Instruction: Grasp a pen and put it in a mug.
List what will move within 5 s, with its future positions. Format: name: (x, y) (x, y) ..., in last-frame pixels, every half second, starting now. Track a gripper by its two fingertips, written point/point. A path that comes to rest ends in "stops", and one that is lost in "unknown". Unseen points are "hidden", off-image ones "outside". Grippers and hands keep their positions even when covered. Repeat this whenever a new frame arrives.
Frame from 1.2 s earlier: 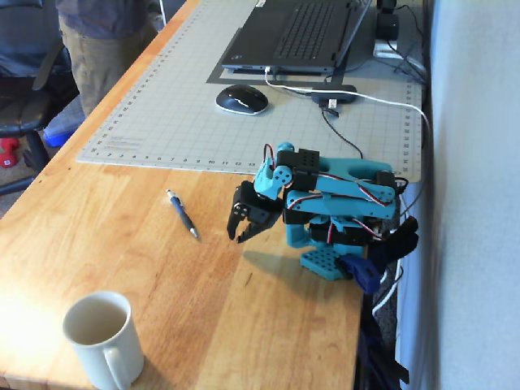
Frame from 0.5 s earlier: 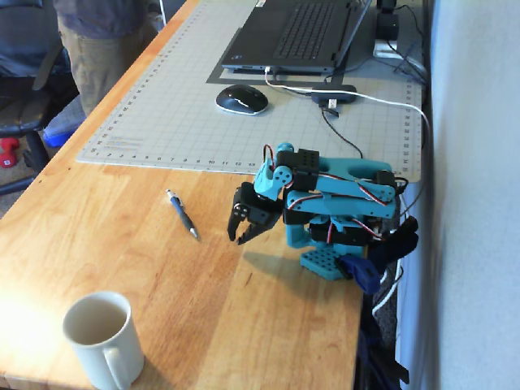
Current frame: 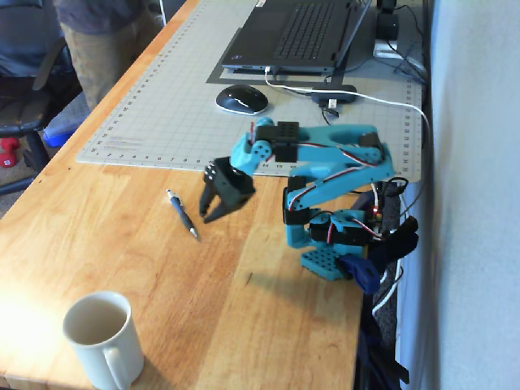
blue and black pen: (183, 214) (183, 214) (183, 214) (183, 214) (183, 214) (183, 214) (183, 214) (174, 209) (153, 195) (125, 176) (105, 192)
gripper: (204, 223)/(202, 221) (168, 195)/(167, 188) (163, 192)/(154, 189) (175, 175)/(165, 179) (185, 187)/(166, 194) (187, 204)/(168, 213) (186, 204)/(168, 213) (186, 203)/(181, 206) (166, 193)/(161, 195) (107, 158)/(104, 160) (90, 171)/(90, 173)

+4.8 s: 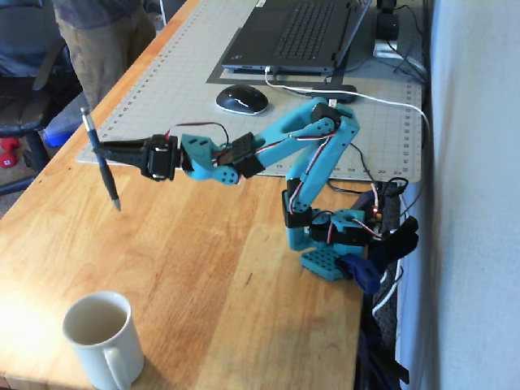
blue and black pen: (102, 160) (110, 239) (95, 258) (89, 253) (86, 293) (111, 324) stops
gripper: (94, 146)/(92, 149) (97, 228)/(100, 232) (82, 249)/(85, 254) (75, 243)/(78, 248) (71, 283)/(74, 288) (101, 276)/(106, 284) (118, 201)/(115, 201) (178, 203)/(169, 196) (214, 227)/(207, 223) (238, 235)/(237, 235) (238, 235)/(238, 235)

